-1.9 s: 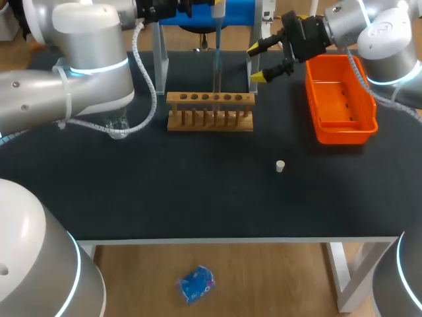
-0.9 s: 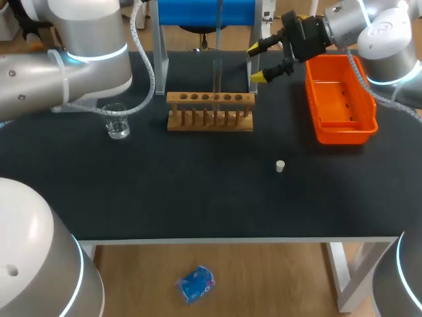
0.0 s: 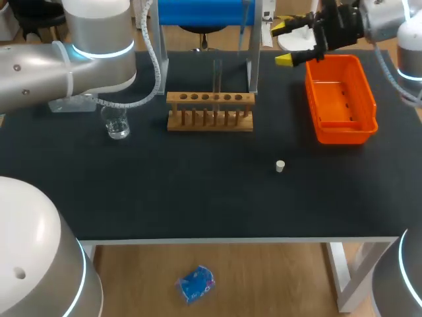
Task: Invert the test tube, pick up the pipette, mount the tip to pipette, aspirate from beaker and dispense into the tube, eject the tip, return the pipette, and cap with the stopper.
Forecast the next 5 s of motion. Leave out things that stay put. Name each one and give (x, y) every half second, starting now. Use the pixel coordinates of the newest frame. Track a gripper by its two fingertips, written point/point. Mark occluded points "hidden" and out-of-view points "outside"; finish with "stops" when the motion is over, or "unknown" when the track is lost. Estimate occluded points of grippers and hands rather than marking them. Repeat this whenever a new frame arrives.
white and blue pipette: (248, 1) (254, 3) (250, 17) (247, 31) (245, 45) (245, 59) (244, 73) (243, 78) (242, 81) (243, 83) (244, 84)
translucent blue pipette tip: (241, 42) (245, 61) (241, 78) (237, 96) (236, 108) (237, 120) (237, 131) (237, 136) (235, 139) (236, 141) (238, 142)
robot's left gripper: outside outside (264, 4)/(265, 13) (255, 21)/(255, 30) (255, 30)/(255, 39) (252, 54)/(251, 62) (252, 63)/(252, 71) (252, 65)/(251, 73) (249, 71)/(249, 79) (250, 72)/(251, 79) (252, 74)/(252, 81)
robot's right gripper: (274, 60)/(269, 35) (281, 70)/(277, 44) (280, 103)/(274, 73) (283, 112)/(275, 80) (283, 114)/(274, 85) (278, 123)/(269, 95) (273, 118)/(265, 89) (270, 115)/(263, 88) (259, 111)/(253, 84) (249, 111)/(244, 84) (239, 105)/(233, 78)

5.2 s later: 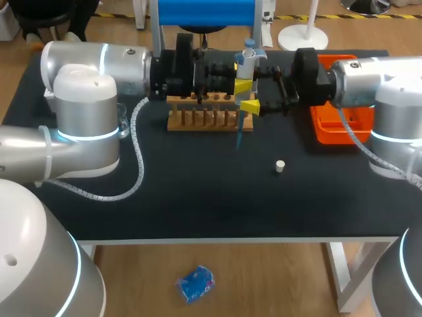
white and blue pipette: (245, 85) (245, 85) (247, 85) (250, 84) (253, 83) (276, 74) (313, 61) (349, 48) (363, 43) (373, 39) (371, 36)
translucent blue pipette tip: (239, 142) (239, 142) (240, 141) (243, 141) (245, 140) (265, 131) (297, 118) (328, 105) (341, 100) (350, 96) (347, 91)
robot's left gripper: (252, 74)/(253, 81) (253, 75)/(253, 82) (252, 74)/(253, 82) (252, 73)/(253, 80) (248, 61)/(252, 85) stops
robot's right gripper: (238, 104)/(232, 78) (234, 96)/(231, 83) (233, 95)/(231, 85) (234, 94)/(232, 87) (235, 93)/(234, 86) (263, 89)/(261, 81) (300, 69)/(299, 61) (334, 58)/(334, 51) (357, 55)/(358, 48) (358, 46)/(359, 40) (356, 44)/(357, 38)

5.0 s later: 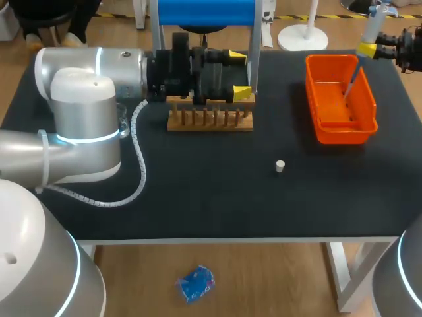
robot's left gripper: (247, 60)/(251, 87) (248, 49)/(253, 77) (273, 12)/(280, 37) outside/(311, 18) outside/(309, 16) outside outside outside outside outside outside

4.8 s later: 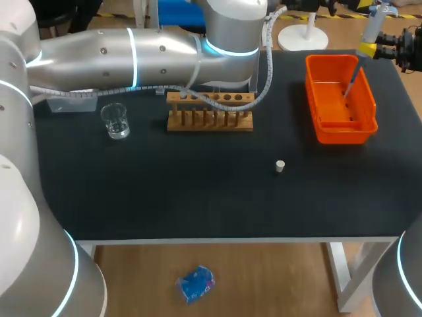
translucent blue pipette tip: (347, 91) (347, 91) (347, 91) (347, 92) (347, 92) (347, 93) (347, 95) (341, 91) (329, 83) stops
robot's left gripper: outside outside (378, 2)/(378, 2) (377, 4)/(377, 4) (377, 5)/(377, 6) (377, 7)/(377, 7) (377, 9)/(377, 9) (376, 12)/(376, 12) (377, 7)/(377, 7) outside outside

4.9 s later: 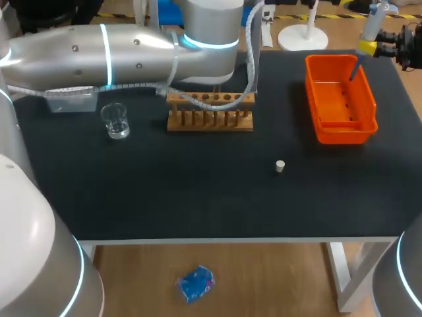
white and blue pipette: (371, 34) (367, 27) (364, 24) (355, 36) (325, 63) (306, 77) (294, 86) (275, 94) (254, 97) (244, 92) (235, 87)
robot's left gripper: outside outside/(349, 8) outside/(346, 12) outside/(339, 17) (294, 27)/(306, 50) (255, 37)/(271, 62) (253, 39)/(269, 63) (228, 49)/(241, 74) (207, 56)/(220, 80) (207, 57)/(220, 82) (211, 59)/(223, 84)
robot's right gripper: (356, 43)/(357, 36) (353, 36)/(353, 29) (350, 34)/(350, 27) (341, 46)/(340, 38) (314, 75)/(312, 67) (292, 91)/(289, 84) (292, 93)/(288, 86) (263, 109)/(260, 101) (240, 112)/(237, 104) (234, 106)/(231, 98) (226, 100)/(223, 93)

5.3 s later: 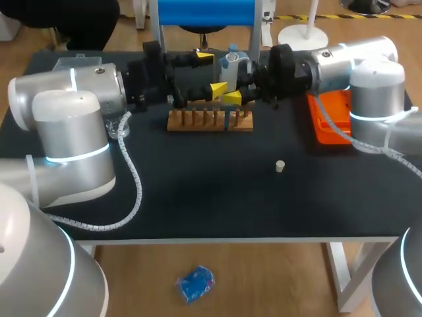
white and blue pipette: (229, 85) (220, 83) (218, 80) (218, 80) (218, 80) (217, 79) (216, 79) (207, 70) (198, 61) (189, 53) (187, 49)
robot's left gripper: (215, 58)/(226, 83) (217, 59)/(228, 82) (218, 58)/(229, 82) (222, 64)/(226, 74) (222, 65)/(225, 72) (222, 65)/(225, 71) (220, 62)/(223, 69) (219, 62)/(222, 69) (204, 53)/(209, 58) (190, 33)/(196, 37) (187, 34)/(195, 37)
robot's right gripper: (220, 97)/(217, 90) (211, 95)/(208, 88) (209, 93)/(205, 86) (208, 92)/(205, 85) (208, 93)/(205, 86) (208, 93)/(205, 86) (214, 98)/(204, 78) (221, 100)/(212, 75) (235, 95)/(230, 70) (253, 83)/(257, 58) (254, 82)/(262, 58)

